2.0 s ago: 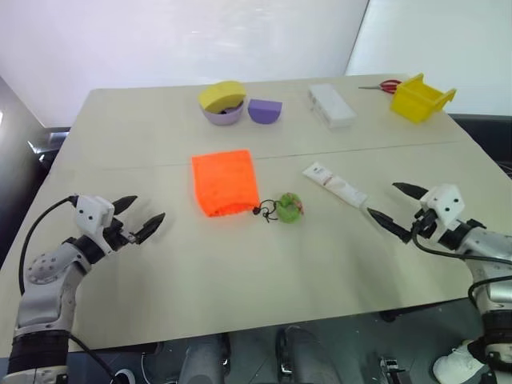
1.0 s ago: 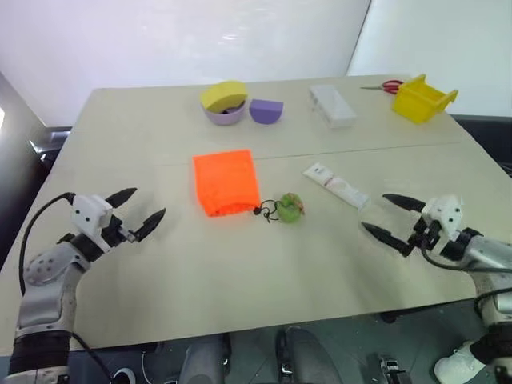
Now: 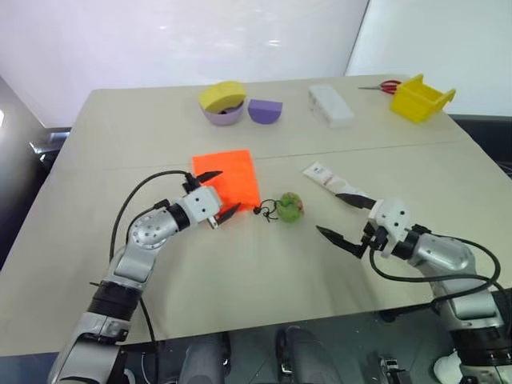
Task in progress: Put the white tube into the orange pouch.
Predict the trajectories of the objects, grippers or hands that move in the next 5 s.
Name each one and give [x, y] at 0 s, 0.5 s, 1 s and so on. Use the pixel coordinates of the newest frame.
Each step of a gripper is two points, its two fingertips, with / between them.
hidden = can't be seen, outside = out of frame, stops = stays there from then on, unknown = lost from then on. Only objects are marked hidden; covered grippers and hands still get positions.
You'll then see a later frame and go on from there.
orange drawstring pouch: [226, 183] [225, 181] [225, 181] [225, 180] [225, 180] [224, 181] [225, 180] [223, 180] [222, 178] [218, 177] [215, 175]
white tube: [335, 185] [335, 185] [335, 185] [335, 185] [335, 184] [328, 186] [291, 208] [257, 220] [244, 208] [226, 194] [218, 182]
left gripper: [223, 171]/[241, 203] [230, 184]/[234, 187] [230, 187]/[232, 190] [230, 189]/[233, 193] [233, 190]/[235, 193] [235, 189]/[237, 193] [233, 186]/[236, 190] [232, 187]/[234, 190] [232, 193]/[234, 196] stops
right gripper: [315, 226]/[334, 194] [315, 221]/[335, 190] [320, 210]/[343, 184] [327, 196]/[352, 177] [338, 195]/[360, 182] [341, 203]/[356, 192] [309, 224]/[323, 209] [273, 236]/[286, 220] [253, 222]/[266, 210] [237, 210]/[248, 198] [230, 202]/[240, 189]

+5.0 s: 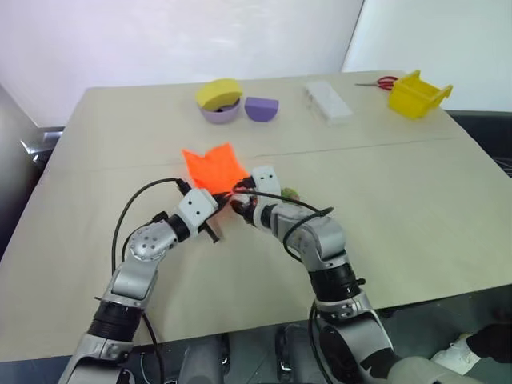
green plush charm: [287, 202] [287, 202] [286, 202] [285, 201] [283, 201] [283, 201] [283, 202] [283, 202] [283, 202] [292, 203] [306, 202]
left gripper: [230, 192]/[232, 195] [229, 193]/[231, 196] [228, 194]/[230, 197] [228, 191]/[230, 195] [226, 189]/[228, 192] [230, 192]/[232, 195] [231, 195]/[233, 198] [229, 199]/[232, 202] [227, 203]/[231, 206] stops
right gripper: [230, 202]/[240, 189] [230, 206]/[239, 189] [224, 204]/[233, 190] [215, 200]/[221, 188] [212, 208]/[221, 187] [217, 216]/[233, 192] [232, 219]/[251, 194] [252, 212]/[272, 193] [273, 205]/[293, 191] [289, 202]/[301, 194] [306, 201]/[312, 195]

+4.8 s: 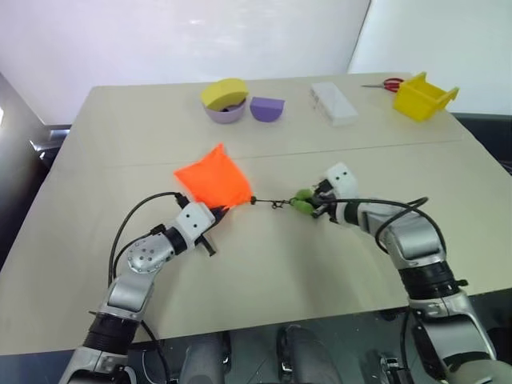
green plush charm: [304, 202] [309, 202] [309, 202] [305, 201] [303, 200] [303, 199] [303, 198] [309, 197] [323, 194] [336, 192] [360, 194]
left gripper: [226, 206]/[229, 209] [228, 204]/[233, 211] [237, 184]/[246, 203] [252, 185]/[257, 205] [262, 192]/[263, 211] [263, 196]/[262, 205] [261, 196]/[262, 203] [259, 195]/[261, 209] [258, 197]/[259, 207] [256, 200]/[256, 205] [257, 203]/[257, 207]
right gripper: [303, 201]/[310, 195] [310, 201]/[316, 195] [311, 201]/[316, 195] [307, 199]/[312, 194] [305, 198]/[310, 192] [304, 197]/[310, 192] [304, 196]/[310, 190] [310, 194]/[316, 189] [324, 192]/[330, 186] [338, 189]/[344, 184] [360, 193]/[366, 187]

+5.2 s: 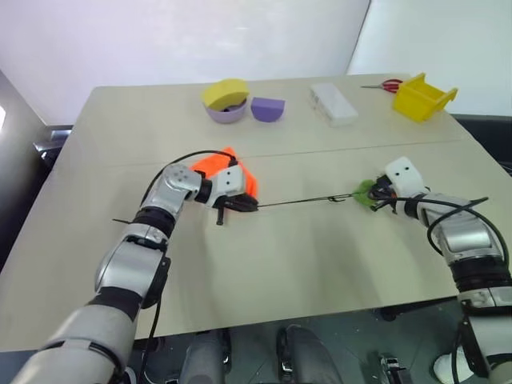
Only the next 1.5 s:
green plush charm: [367, 194] [360, 195] [342, 194] [345, 194]
left gripper: [258, 204]/[258, 209] [257, 198]/[258, 221] [225, 183]/[236, 207] [162, 202]/[183, 219]
right gripper: [367, 194]/[373, 188] [362, 196]/[369, 188] [339, 196]/[362, 173] [348, 222]/[369, 194]

